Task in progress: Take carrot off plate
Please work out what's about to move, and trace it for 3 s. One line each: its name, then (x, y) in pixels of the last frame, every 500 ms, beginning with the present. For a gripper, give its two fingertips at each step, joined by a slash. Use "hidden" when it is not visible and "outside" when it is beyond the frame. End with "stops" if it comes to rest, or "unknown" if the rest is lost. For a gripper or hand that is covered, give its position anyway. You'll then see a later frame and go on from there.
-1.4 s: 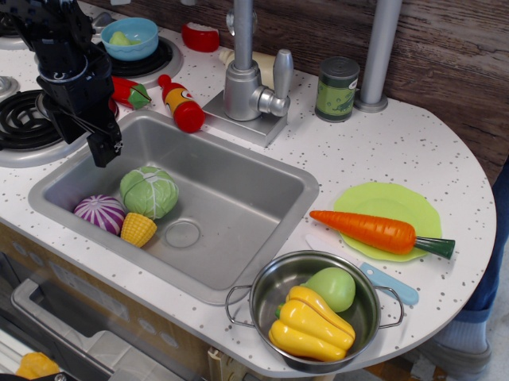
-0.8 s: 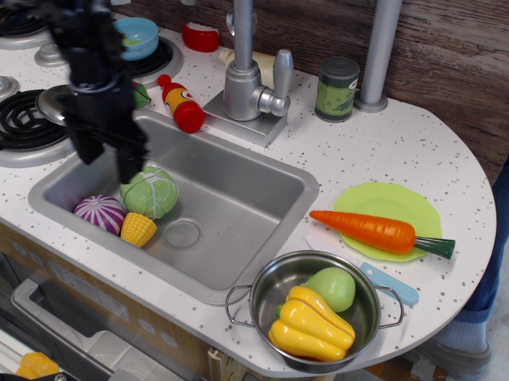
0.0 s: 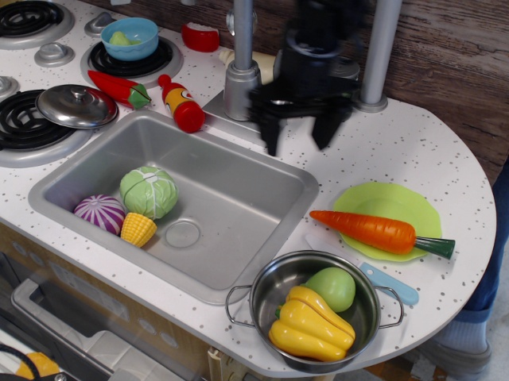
orange toy carrot: (380, 233) (380, 233) (381, 233) (383, 233) (373, 212) (304, 180) (259, 187)
black robot gripper: (272, 154)/(321, 148) (334, 192)/(379, 176) (369, 222)/(410, 201) (364, 239)/(398, 218) (352, 219)/(386, 201) (281, 183)/(317, 174) (238, 190)/(274, 185)

